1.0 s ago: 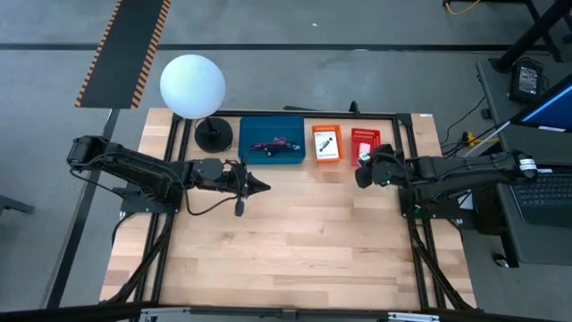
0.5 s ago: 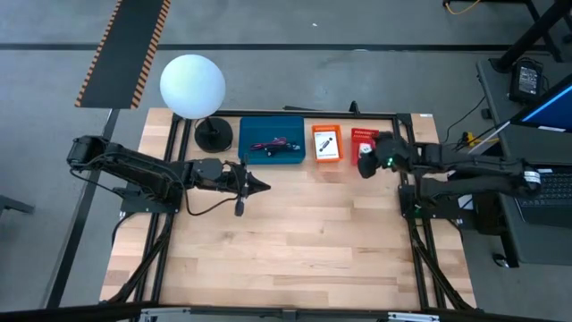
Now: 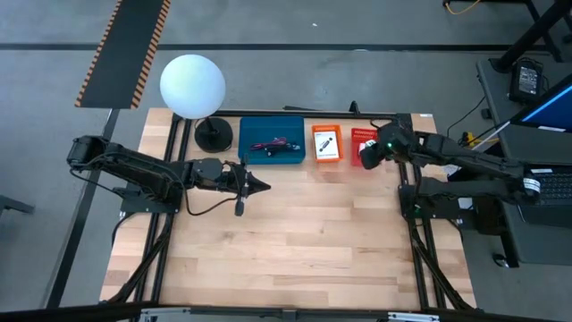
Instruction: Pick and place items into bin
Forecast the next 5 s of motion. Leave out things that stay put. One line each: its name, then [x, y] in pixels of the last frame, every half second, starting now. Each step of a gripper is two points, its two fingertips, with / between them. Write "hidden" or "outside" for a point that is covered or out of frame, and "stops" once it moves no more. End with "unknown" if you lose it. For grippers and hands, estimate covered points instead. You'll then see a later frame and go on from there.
small green and white eraser: [370, 144] hidden hidden hidden hidden hidden hidden [358, 157] stops
robot's left gripper: [271, 187]/[271, 188] [271, 187]/[271, 188] [271, 188]/[271, 188] [271, 188]/[271, 188] [271, 188]/[271, 188] [271, 186]/[271, 187] [270, 180]/[270, 180] [265, 183]/[265, 183] [247, 179]/[247, 179] [233, 174]/[233, 174] [227, 172]/[227, 172]
robot's right gripper: [368, 149]/[373, 146] [363, 152]/[368, 149] [363, 153]/[368, 150] [363, 157]/[368, 153] [362, 157]/[370, 153] [361, 151]/[361, 150] [350, 160]/[350, 160] [334, 177]/[334, 177] [330, 171]/[330, 171] stops

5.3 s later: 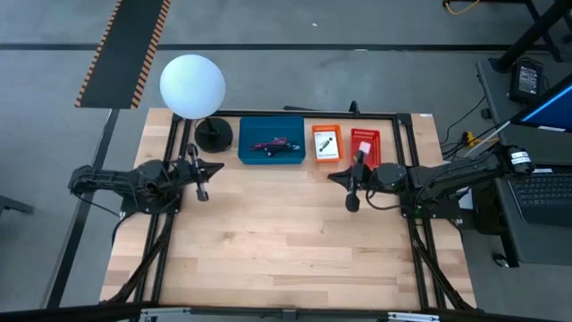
robot's left gripper: [225, 166]/[225, 166] [225, 159]/[225, 159] [224, 155]/[224, 156] [222, 151]/[222, 151] stops
robot's right gripper: [328, 176]/[328, 176] [331, 172]/[331, 172] [348, 164]/[348, 164] [355, 169]/[355, 169] [355, 173]/[355, 173] [354, 175]/[354, 175] [357, 191]/[357, 191] [364, 203]/[364, 203] stops

